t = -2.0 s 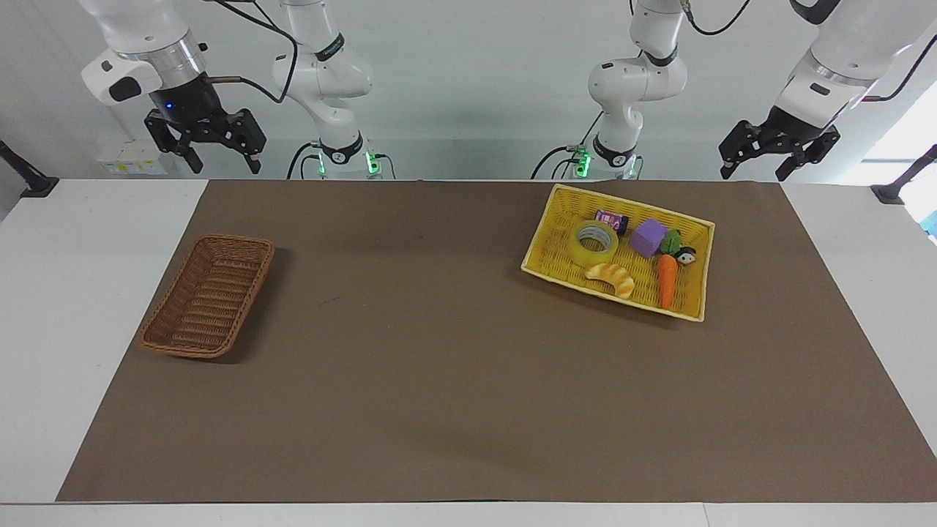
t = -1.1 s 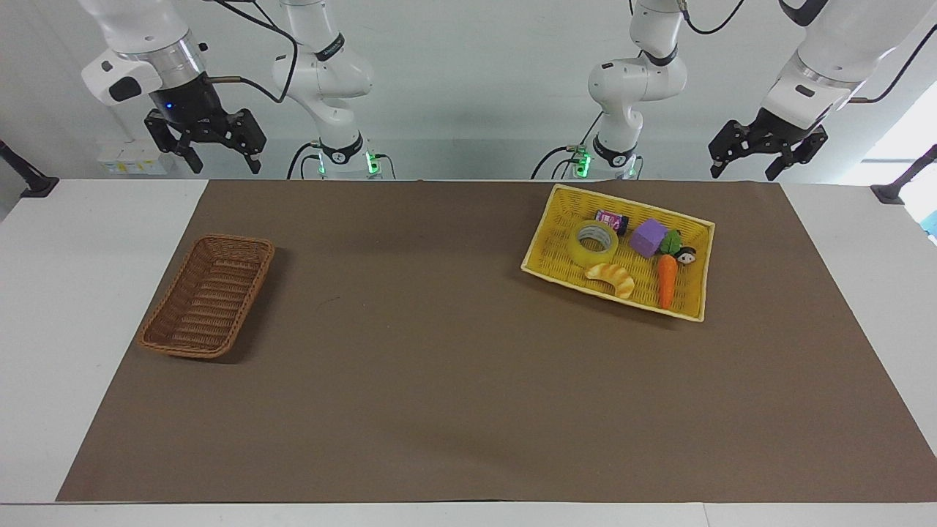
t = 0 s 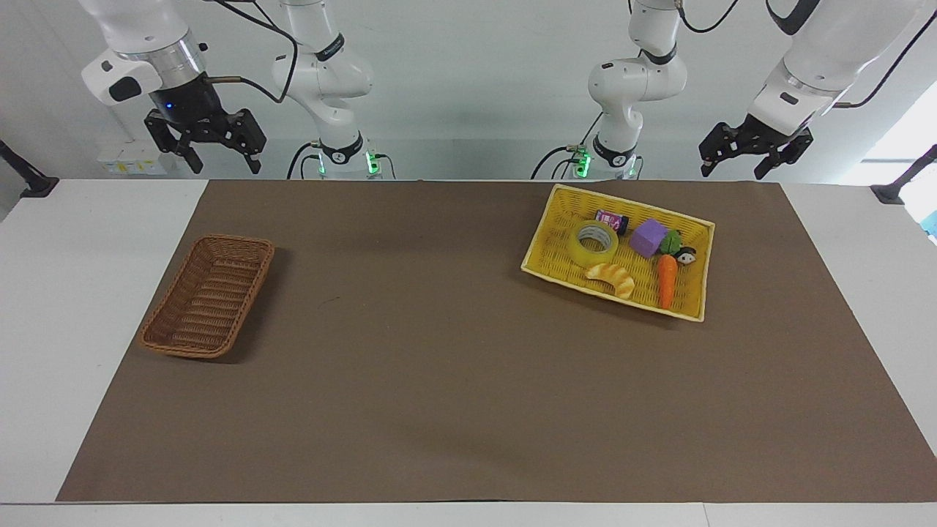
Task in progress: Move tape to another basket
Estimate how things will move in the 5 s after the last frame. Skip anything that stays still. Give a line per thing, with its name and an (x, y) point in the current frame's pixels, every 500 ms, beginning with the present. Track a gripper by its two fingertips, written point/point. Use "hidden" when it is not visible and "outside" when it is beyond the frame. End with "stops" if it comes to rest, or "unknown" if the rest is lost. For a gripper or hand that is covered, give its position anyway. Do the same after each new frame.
yellow tape roll: (593, 243) (593, 243) (593, 243) (594, 243) (595, 243) (600, 246) (605, 247) (589, 247) (544, 237) (467, 209) (441, 197)
robot's left gripper: (682, 192)/(729, 195) (648, 211)/(691, 217) (626, 222)/(665, 231) (609, 241)/(641, 249) (608, 252)/(618, 254) (614, 253)/(623, 255) (624, 253)/(633, 253) (605, 249)/(614, 248) (549, 238)/(557, 239) (479, 216)/(487, 218) (452, 204)/(460, 207)
robot's right gripper: (201, 169)/(255, 169) (201, 169)/(255, 169) (201, 169)/(255, 169) (201, 169)/(255, 169) (201, 169)/(255, 169) (201, 169)/(255, 169) (201, 169)/(255, 169) (201, 169)/(255, 169) (201, 169)/(255, 169) (203, 164)/(256, 165) (255, 156)/(306, 146)

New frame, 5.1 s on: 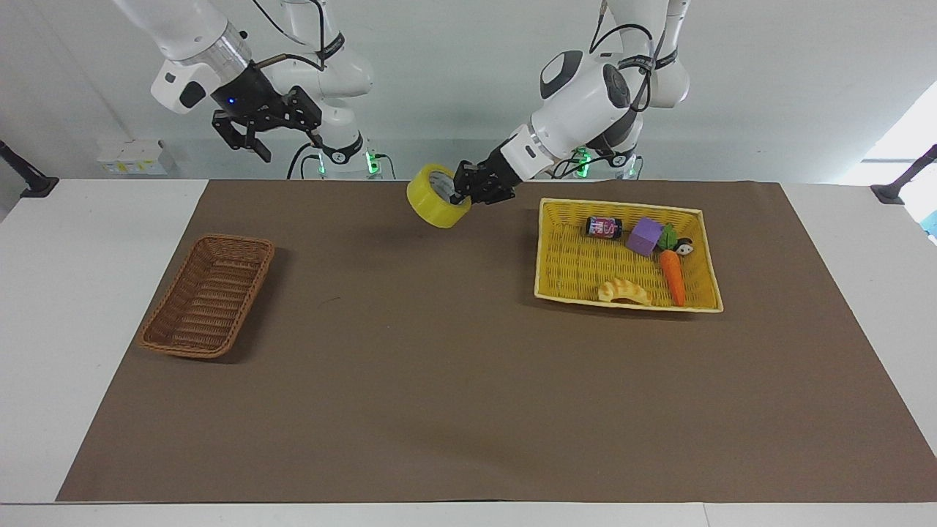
yellow tape roll: (438, 196) (438, 189) (436, 172) (435, 171) (429, 170) (428, 170) (421, 180) (385, 198) (294, 237) (227, 274) (183, 309)
robot's left gripper: (452, 204)/(460, 207) (451, 199)/(459, 202) (451, 181)/(459, 185) (445, 180)/(453, 185) (442, 179)/(450, 184) (440, 178)/(449, 183) (432, 162)/(464, 178) (466, 177)/(498, 189) (578, 237)/(609, 238) (662, 248)/(703, 249) (705, 218)/(753, 218)
robot's right gripper: (270, 157)/(317, 144) (355, 183)/(389, 158) (397, 192)/(425, 166) (400, 176)/(426, 148) (401, 173)/(425, 147) (409, 170)/(424, 154) (402, 179)/(418, 164) (337, 209)/(355, 195) (266, 235)/(289, 223) (193, 278)/(219, 265) (153, 309)/(181, 295)

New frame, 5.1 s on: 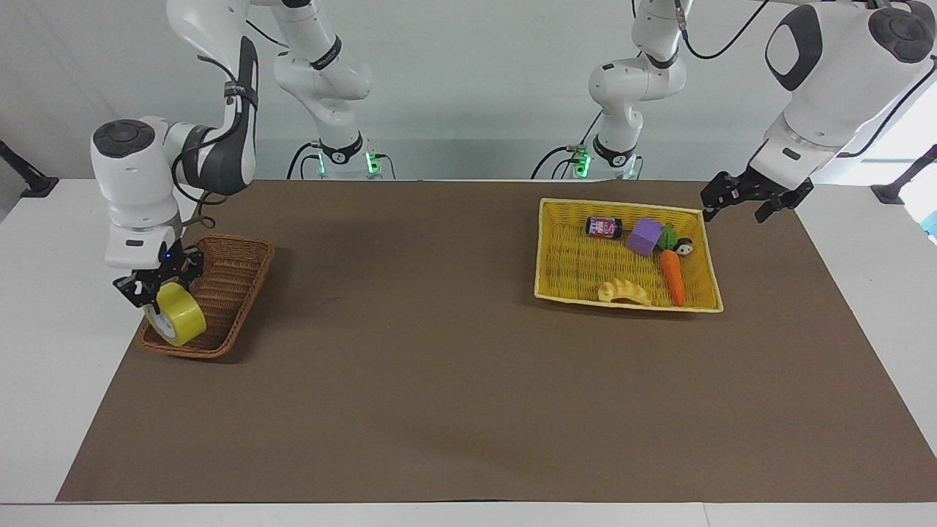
yellow tape roll: (176, 315) (188, 312) (198, 305) (204, 298) (213, 286) (221, 277) stops
robot's right gripper: (156, 310)/(183, 296) (171, 310)/(195, 295) (184, 305)/(206, 291) (187, 298)/(209, 284) (204, 285)/(239, 260) (204, 280)/(242, 255) (206, 283)/(254, 266) (253, 254)/(303, 246) (255, 221)/(307, 219) (202, 185)/(256, 187) (219, 179)/(271, 183)

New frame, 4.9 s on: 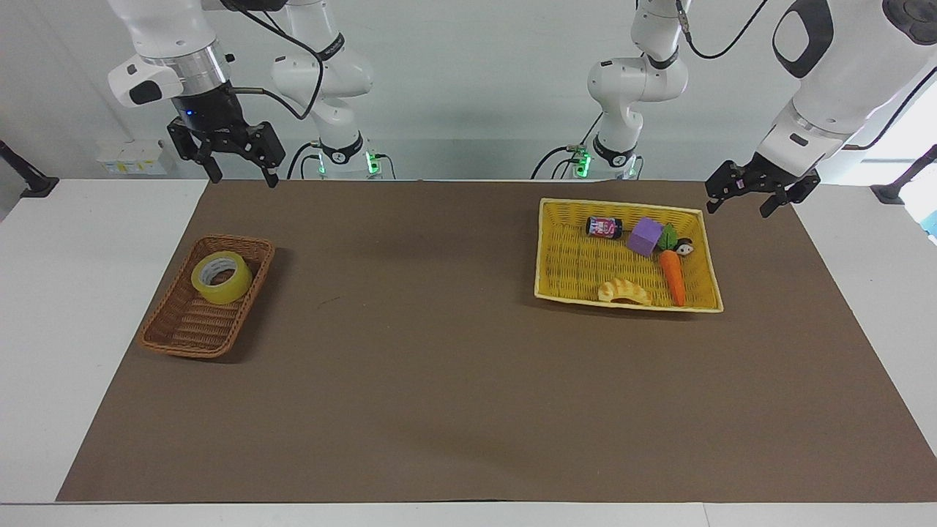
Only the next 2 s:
robot's right gripper: (221, 179)/(274, 183) (213, 177)/(265, 182) (191, 175)/(245, 180) (194, 169)/(248, 174) (200, 153)/(252, 158)

